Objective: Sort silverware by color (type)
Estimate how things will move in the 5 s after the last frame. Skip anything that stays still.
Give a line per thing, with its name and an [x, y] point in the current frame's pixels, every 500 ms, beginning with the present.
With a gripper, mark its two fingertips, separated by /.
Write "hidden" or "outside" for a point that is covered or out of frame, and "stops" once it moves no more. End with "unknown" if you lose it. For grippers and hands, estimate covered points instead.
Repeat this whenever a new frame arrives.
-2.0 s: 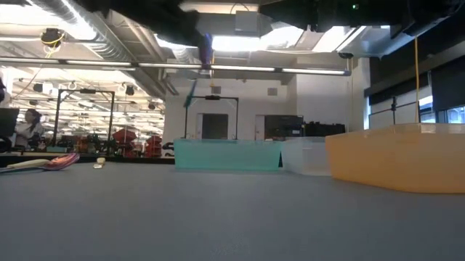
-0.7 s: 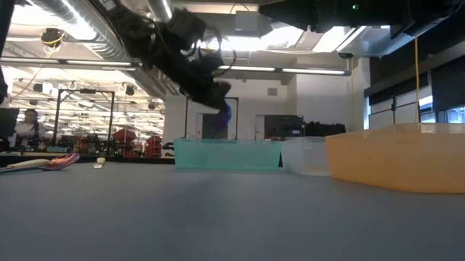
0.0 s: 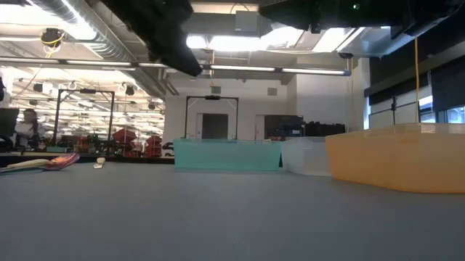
iridescent pink spoon: [46, 165] [46, 165] [46, 165] [46, 165] [57, 166] [81, 163] [131, 99] [161, 105] [191, 111] [222, 117] hidden
robot's left gripper: [197, 74]/[200, 72] [101, 97]/[102, 94] [20, 141]/[24, 143] [24, 169]/[30, 170] [34, 174]/[35, 174] [69, 168]/[69, 168] [141, 99]/[141, 99] [191, 65]/[192, 65] [226, 85]/[227, 85] [221, 120]/[222, 121] [215, 101]/[218, 104]
robot's right gripper: [259, 12]/[260, 14] outside/[259, 8] [261, 5]/[259, 13] [261, 6]/[259, 13] [261, 6]/[259, 14] [261, 6]/[259, 13] [261, 6]/[259, 14] [263, 21]/[260, 28] [266, 38]/[263, 45] [266, 47]/[263, 51] [264, 42]/[261, 38]

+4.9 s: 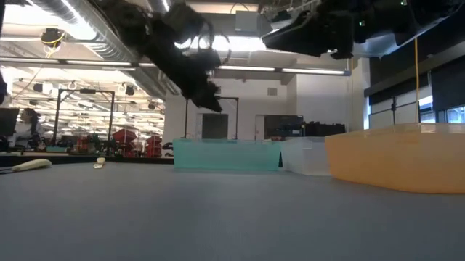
iridescent purple spoon: hidden hidden hidden hidden hidden hidden hidden [18, 96] [100, 77] [190, 68] [215, 76]
robot's left gripper: [218, 107]/[221, 110] [186, 100]/[188, 99] [115, 111]/[118, 108] [15, 107]/[20, 100] outside outside outside outside [98, 78]/[98, 76] [189, 79]/[190, 78] [223, 74]/[224, 74]
robot's right gripper: [265, 45]/[262, 42] [261, 11]/[259, 8] outside outside outside outside outside outside outside [265, 5]/[260, 12] [284, 59]/[282, 58]

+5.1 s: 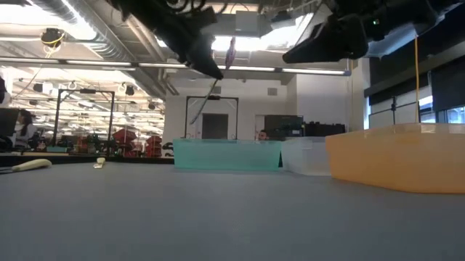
iridescent purple spoon: [217, 78] [222, 107] hidden hidden hidden hidden hidden hidden hidden hidden hidden
robot's left gripper: [221, 77]/[222, 78] [225, 108]/[226, 109] [223, 112]/[226, 114] [169, 89]/[173, 88] [153, 77]/[155, 75] [134, 77]/[135, 73] [131, 57]/[125, 44] [176, 34]/[169, 13] [214, 32]/[214, 13] [205, 25]/[203, 5] [215, 40]/[215, 24]
robot's right gripper: [285, 60]/[283, 59] [286, 64]/[283, 59] [285, 62]/[281, 55] [280, 43]/[276, 36] outside outside outside outside outside outside outside

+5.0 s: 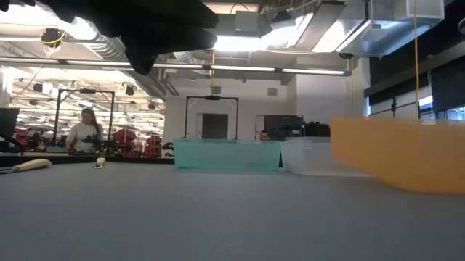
robot's left gripper: [215, 40]/[215, 24] [216, 40]/[216, 23] [216, 40]/[216, 23] [216, 40]/[215, 23] [216, 40]/[216, 23] [216, 41]/[216, 23] [216, 41]/[216, 23] [216, 40]/[216, 22] [226, 56]/[228, 43] [226, 57]/[226, 46] [177, 29]/[170, 19]
robot's right gripper: outside outside outside outside outside outside outside outside outside [399, 89]/[399, 89] [264, 66]/[264, 66]

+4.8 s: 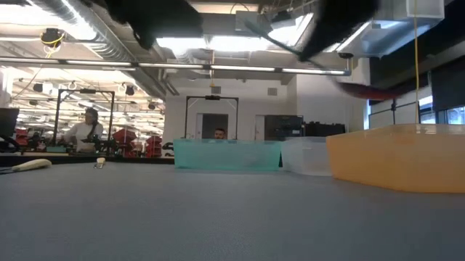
iridescent reddish spoon: [328, 71] [259, 85] [234, 115] [233, 142] [235, 165] stops
cream-handled knife: [24, 166] [24, 166] [24, 166] [24, 166] [24, 166] [24, 166] [24, 166] [24, 166] [24, 166] [34, 167] [44, 168]
robot's left gripper: [202, 33]/[200, 23] [177, 57]/[171, 50] [180, 75]/[178, 69] [182, 74]/[180, 68] [178, 74]/[179, 69] [92, 97]/[97, 98] [50, 132]/[58, 133] [43, 146]/[52, 148] [32, 156]/[41, 160] [15, 167]/[23, 173] [36, 167]/[42, 169]
robot's right gripper: [301, 60]/[301, 60] [244, 72]/[244, 72] [226, 109]/[226, 109] [228, 127]/[231, 126] [248, 88]/[248, 88] [255, 103]/[251, 103] [255, 99]/[249, 101] [257, 102]/[252, 105] [258, 104]/[253, 106] [260, 106]/[255, 108] [262, 108]/[257, 110]

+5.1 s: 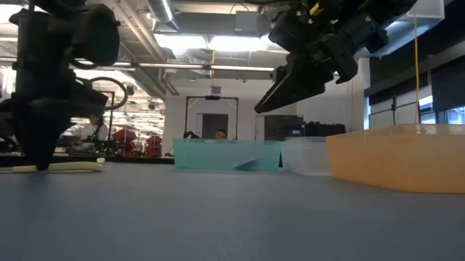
cream-handled knife: [45, 168] [45, 168] [54, 160] [90, 131] [127, 105] [162, 90] [178, 77] [182, 73] [183, 71] hidden hidden
robot's left gripper: [36, 166]/[41, 169] [32, 176]/[36, 180] [43, 174]/[43, 175] [106, 128]/[106, 129] [150, 95]/[148, 93] [181, 72]/[180, 69] [187, 66]/[186, 64] [192, 60]/[192, 58] [193, 58]/[193, 56] [186, 46]/[182, 40] [184, 49]/[180, 43]
robot's right gripper: [263, 109]/[257, 111] [263, 109]/[257, 111] [262, 108]/[256, 110] [263, 109]/[257, 111] [259, 105]/[254, 107] [245, 84]/[236, 90] [208, 44]/[207, 55] [187, 21]/[186, 36] [185, 26]/[185, 28] [241, 12]/[241, 14] [355, 36]/[353, 39]

